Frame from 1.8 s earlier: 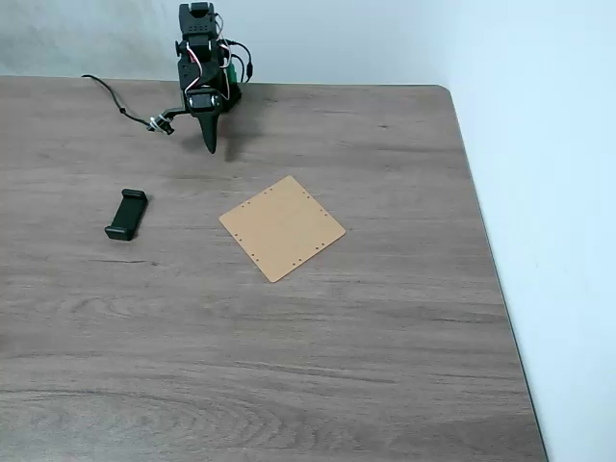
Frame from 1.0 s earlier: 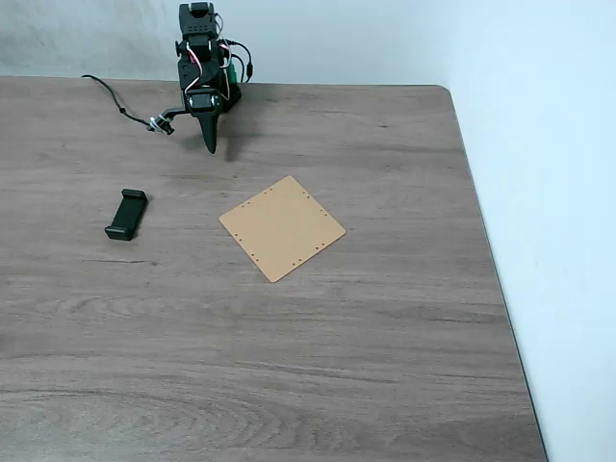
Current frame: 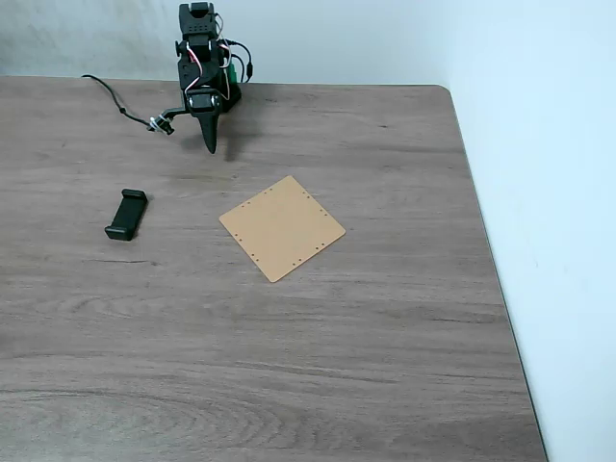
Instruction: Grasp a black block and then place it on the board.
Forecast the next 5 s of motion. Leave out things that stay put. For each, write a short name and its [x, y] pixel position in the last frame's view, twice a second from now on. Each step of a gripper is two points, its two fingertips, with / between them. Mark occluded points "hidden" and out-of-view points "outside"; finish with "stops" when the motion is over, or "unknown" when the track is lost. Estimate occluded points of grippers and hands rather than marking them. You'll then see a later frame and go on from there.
gripper: [212, 155]/[212, 155] [212, 155]/[212, 155] [215, 155]/[215, 155] [215, 155]/[215, 155] [207, 156]/[207, 156] [182, 155]/[182, 155] [151, 168]/[164, 172] [132, 177]/[152, 178] [129, 185]/[146, 181] [131, 195]/[147, 188] [128, 202]/[144, 195]

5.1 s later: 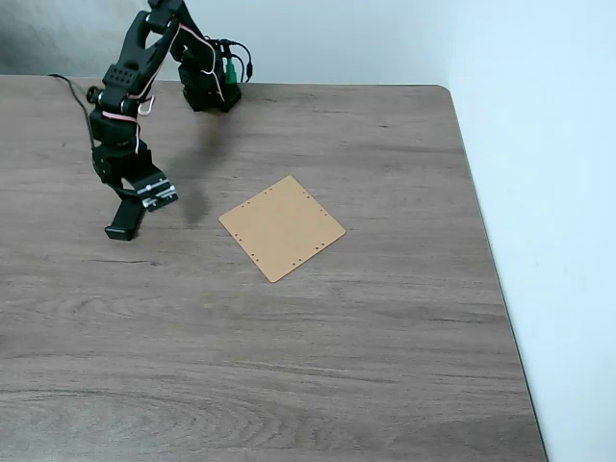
black clamp-shaped block: [127, 215] [127, 216] [109, 212] [118, 202] [195, 203] [251, 207] [269, 213] [269, 214] [254, 212] [262, 213] [261, 212]
gripper: [126, 202]/[141, 195] [128, 205]/[139, 199] [128, 202]/[128, 202] [144, 194]/[144, 194] [217, 203]/[217, 203] [277, 212]/[277, 212] [292, 216]/[292, 216] [293, 219]/[316, 217] [277, 218]/[303, 216] [286, 223]/[307, 225] [276, 199]/[298, 201]

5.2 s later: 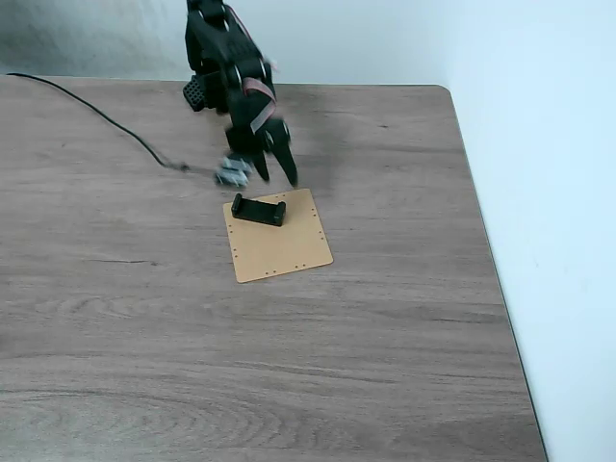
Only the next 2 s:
gripper: [270, 190]/[291, 193] [249, 157]/[249, 157] [236, 145]/[236, 145] [220, 148]/[220, 148] [216, 153]/[216, 153]

